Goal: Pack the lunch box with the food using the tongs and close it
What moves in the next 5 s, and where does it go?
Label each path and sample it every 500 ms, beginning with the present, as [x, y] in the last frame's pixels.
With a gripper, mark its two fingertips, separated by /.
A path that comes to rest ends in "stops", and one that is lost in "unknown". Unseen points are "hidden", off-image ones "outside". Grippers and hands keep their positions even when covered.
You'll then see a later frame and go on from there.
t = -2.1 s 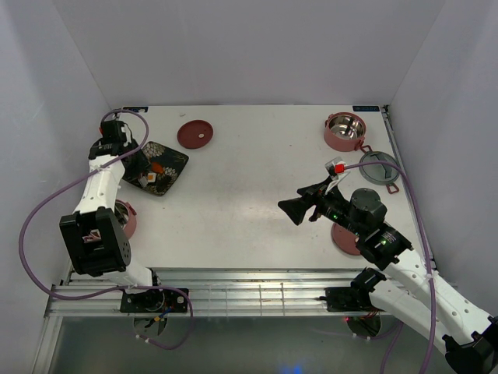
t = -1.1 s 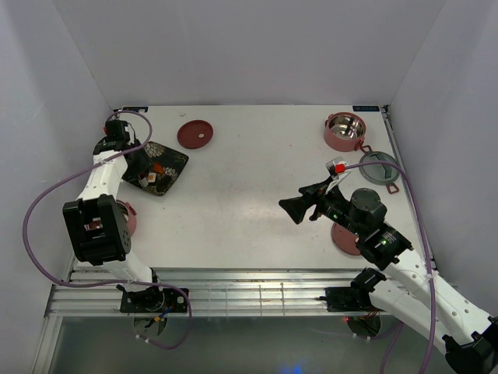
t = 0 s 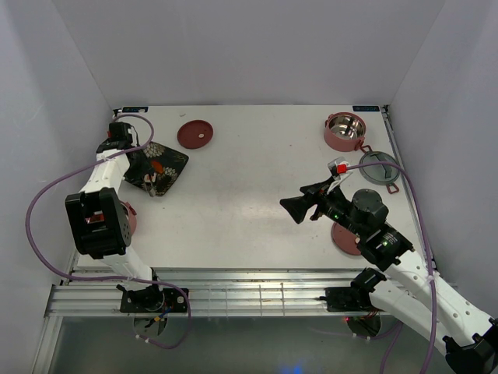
metal tongs: [146, 176] [138, 162] [131, 174] [119, 208] [122, 217] [122, 220] [123, 219] [120, 214] [119, 207] [128, 176] [129, 176]
red and white food piece: [146, 181] [141, 179] [132, 193] [114, 227] stops
robot's left gripper: [143, 179]/[151, 174] [138, 171]/[146, 166] [128, 172]/[136, 166] [112, 207]/[119, 199] [112, 222]/[119, 214] [111, 228]/[117, 220] [110, 230]/[120, 217] [107, 225]/[118, 210] [112, 213]/[122, 203] [125, 176]/[136, 169] [130, 178]/[140, 170]

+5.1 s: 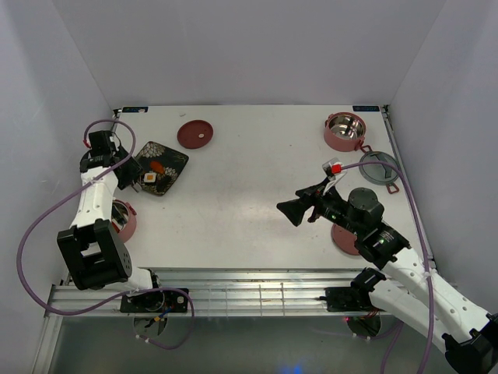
metal tongs: [130, 176] [133, 181] [139, 180] [144, 178] [148, 176] [151, 174] [153, 175] [154, 175] [153, 169] [138, 185] [125, 202]
robot's left gripper: [131, 181]/[141, 173] [131, 187]/[140, 178] [138, 186]/[146, 177] [141, 187]/[149, 178] [147, 181]/[156, 172] [148, 181]/[156, 172] [148, 182]/[156, 173] [151, 179]/[157, 174] [150, 172]/[155, 167] [143, 168]/[149, 163] [116, 199]/[121, 193]

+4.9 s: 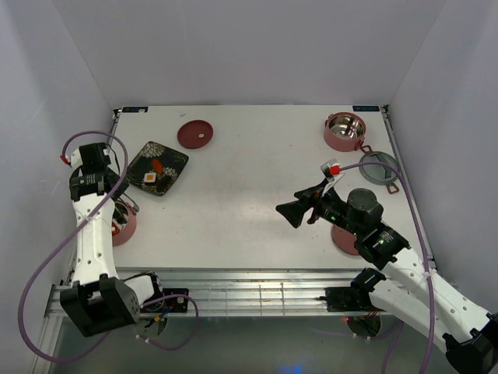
metal tongs: [124, 199] [128, 218] [130, 224] [131, 228] [125, 219] [132, 184] [156, 166] [161, 157] [157, 155] [158, 158] [158, 160]
robot's left gripper: [116, 194]/[121, 189] [116, 214]/[121, 209] [118, 224]/[123, 218] [120, 230]/[125, 224] [114, 227]/[123, 215] [128, 184]/[137, 176] [162, 167]/[173, 163] [158, 167]/[169, 162] [157, 164]/[169, 159] [152, 160]/[164, 155] [153, 160]/[165, 155]
robot's right gripper: [277, 205]/[293, 193] [273, 206]/[290, 195] [273, 206]/[289, 194] [274, 206]/[290, 193] [274, 205]/[291, 193] [272, 202]/[289, 191] [268, 180]/[289, 173] [324, 113]/[350, 118] [355, 121]/[373, 128] [362, 123]/[375, 128] [361, 133]/[365, 134]

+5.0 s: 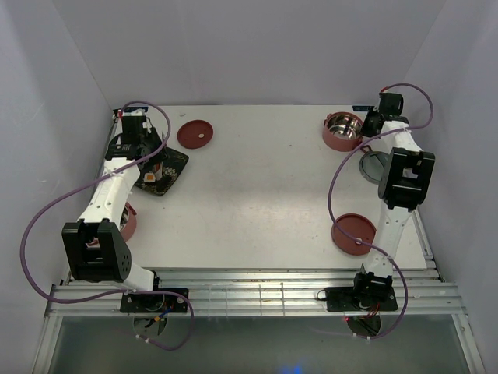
metal tongs: [158, 160] [154, 163] [152, 166] [154, 169] [157, 172] [159, 174] [159, 175] [160, 176] [164, 172] [177, 166] [220, 162]
pink steel-lined lunch box bowl: [343, 131] [301, 155] [274, 170] stops
robot's left gripper: [153, 161]/[164, 156] [148, 163]/[159, 157] [150, 172]/[161, 167] [151, 176]/[162, 171] [154, 178]/[164, 173] [157, 178]/[166, 174] [157, 181]/[167, 177] [157, 182]/[166, 178] [158, 176]/[165, 173] [172, 165]/[179, 163] [223, 154]/[230, 153]
robot's right gripper: [361, 133]/[364, 134] [328, 143]/[328, 143] [294, 164]/[294, 164] [284, 159]/[295, 160] [284, 147]/[298, 147] [274, 163]/[288, 160] [274, 166]/[288, 162] [274, 166]/[288, 162] [276, 170]/[290, 165] [278, 182]/[290, 176] [291, 177]/[305, 171]

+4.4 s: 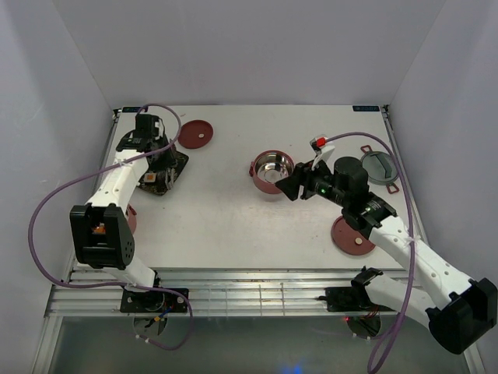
metal tongs: [170, 167] [214, 162] [246, 166] [260, 180] [265, 185] [261, 177] [221, 174] [170, 173] [157, 176] [156, 179] [156, 183]
robot's left gripper: [168, 167]/[175, 165] [217, 153]/[224, 151] [246, 167]/[253, 168] [259, 180]/[266, 181] [263, 189]/[273, 191] [256, 180]/[267, 181] [215, 148]/[227, 146] [152, 177]/[164, 171] [150, 187]/[163, 181] [147, 192]/[161, 185] [149, 192]/[163, 185]
robot's right gripper: [276, 182]/[289, 176] [289, 177]/[303, 171] [295, 174]/[310, 168] [296, 173]/[312, 167] [297, 173]/[312, 168] [296, 173]/[312, 168] [294, 174]/[310, 168] [290, 177]/[305, 171] stops

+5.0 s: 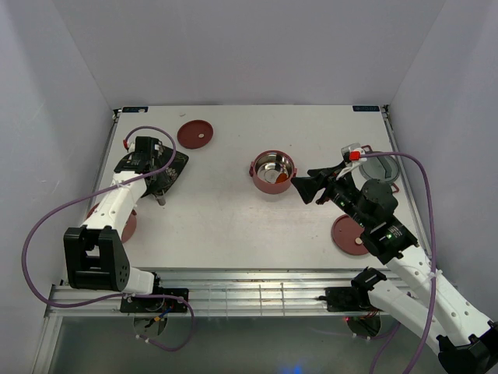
metal tongs: [156, 183] [156, 185] [156, 188] [154, 186] [152, 170] [183, 168] [224, 172] [250, 177] [257, 179] stops
robot's left gripper: [149, 192]/[163, 185] [149, 194]/[163, 188] [149, 195]/[162, 189] [151, 194]/[162, 190] [151, 177]/[161, 173] [176, 168]/[186, 165] [233, 173]/[243, 172] [251, 180]/[261, 181] [254, 184]/[265, 185] [255, 179]/[268, 181] [252, 180]/[266, 182]

